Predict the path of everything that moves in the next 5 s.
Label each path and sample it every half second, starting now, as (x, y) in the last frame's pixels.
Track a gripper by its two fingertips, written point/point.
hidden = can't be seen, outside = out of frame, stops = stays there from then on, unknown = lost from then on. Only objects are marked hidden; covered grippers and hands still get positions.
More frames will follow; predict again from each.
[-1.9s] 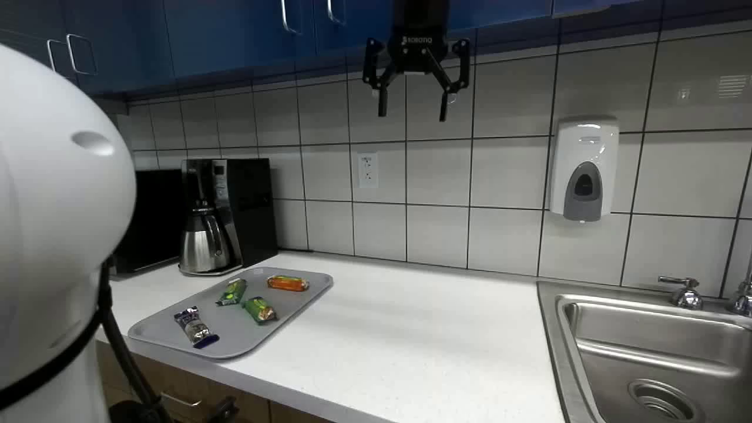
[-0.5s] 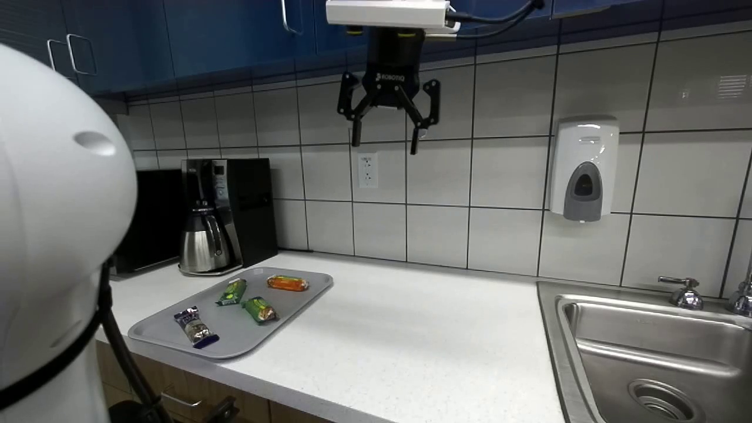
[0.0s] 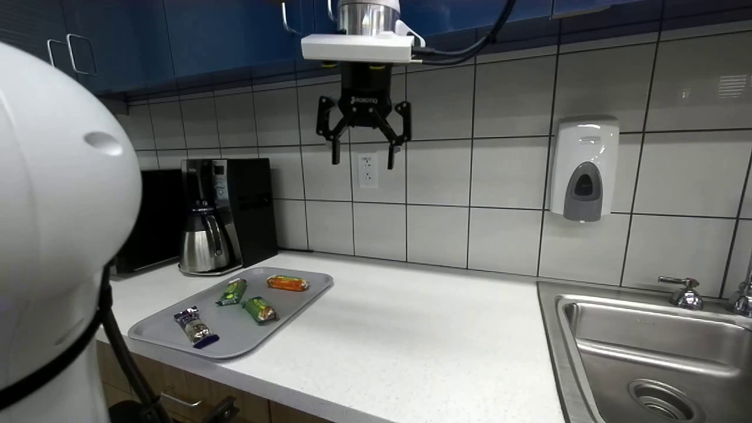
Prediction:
gripper: (391, 168)/(340, 165) (365, 178)/(318, 177) (344, 189)/(300, 189) (332, 209)/(291, 208) (323, 222)/(283, 221) (318, 224)/(279, 223) (285, 237)/(247, 235) (286, 245)/(249, 243) stops

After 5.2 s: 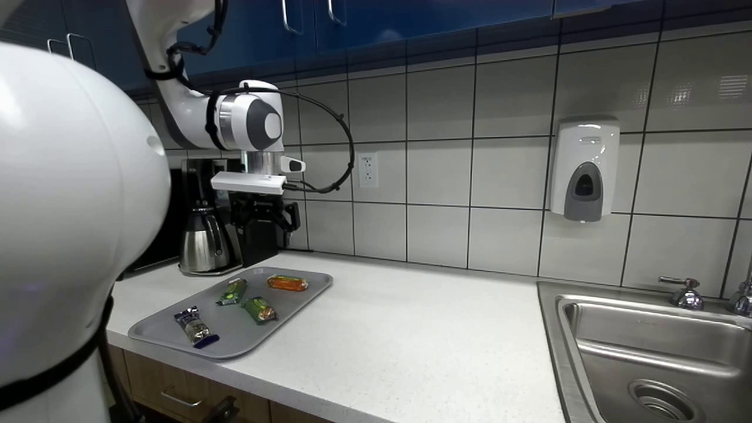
gripper: (286, 246)/(249, 244) (284, 247)/(246, 247) (278, 253)/(241, 253) (280, 256)/(245, 255) (276, 258)/(242, 257) (263, 258)/(228, 258) (255, 265)/(220, 266) (253, 269)/(218, 272) (250, 272)/(215, 277) (247, 279)/(213, 285) (250, 280)/(216, 285)

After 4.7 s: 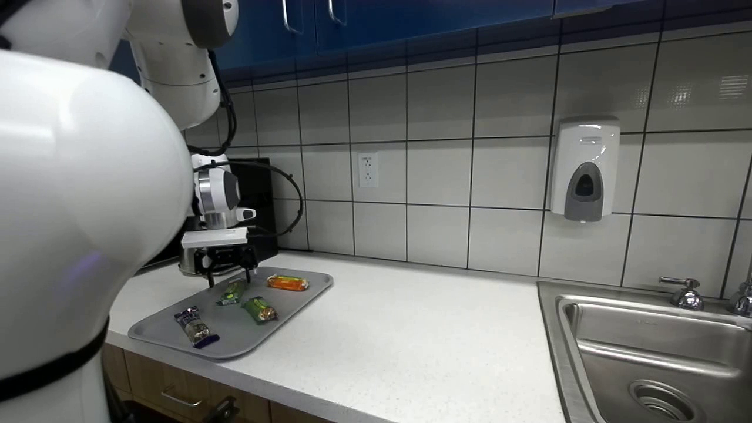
green snack bar: (233, 291) (233, 291) (233, 291) (230, 291) (230, 287) (239, 277) (253, 271) (272, 269) (291, 269) (310, 268) (326, 275)
gripper: (248, 281)/(214, 286) (249, 282)/(215, 287) (247, 286)/(213, 291) (238, 291)/(223, 293) (242, 286)/(227, 288) (250, 275)/(236, 277) (265, 269)/(251, 270) (285, 268)/(271, 269) (303, 267)/(290, 269) (322, 267)/(308, 268) (338, 273)/(324, 274)

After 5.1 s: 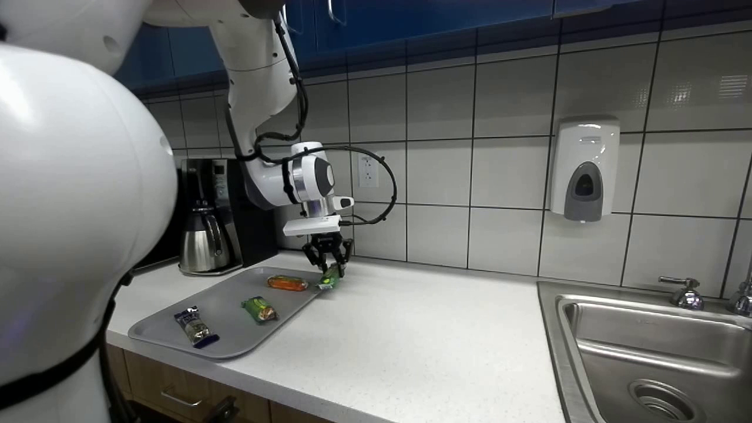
green snack bar: (330, 277) (342, 288) (350, 295) stops
gripper: (341, 276)/(328, 277) (356, 284)/(342, 286) (365, 293)/(351, 294) (371, 290)/(345, 292) (370, 280)/(340, 282) (352, 273)/(322, 272) (335, 265)/(305, 263) (309, 264)/(286, 259) (295, 266)/(277, 258) stops

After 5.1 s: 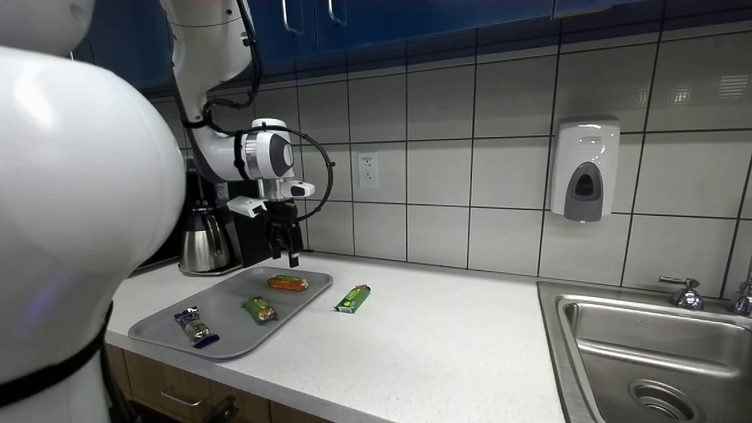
gripper: (295, 266)/(277, 259) (299, 267)/(282, 260) (300, 267)/(289, 259) (292, 273)/(291, 262) (293, 276)/(297, 265) (293, 277)/(298, 267) (290, 281)/(296, 270) (290, 285)/(296, 275) (290, 288)/(296, 278) stops

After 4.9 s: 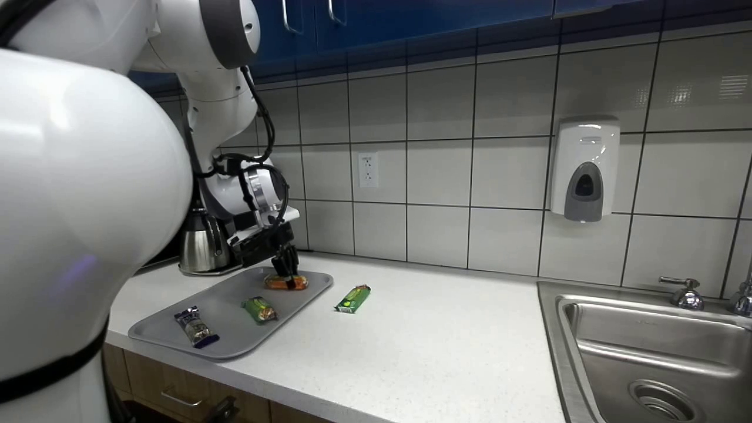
orange snack bar: (286, 282) (296, 277) (306, 271) (327, 264) (345, 262) (358, 264) (370, 267) (380, 270) (390, 274) (394, 285) (396, 293)
gripper: (294, 287)/(297, 282) (299, 282)/(302, 276) (313, 276)/(316, 271) (335, 267)/(338, 262) (354, 267)/(357, 262) (371, 269)/(374, 264) (376, 272)/(380, 267) (388, 275)/(392, 269) (400, 280)/(404, 274) (400, 294)/(405, 288) (402, 300)/(408, 294)

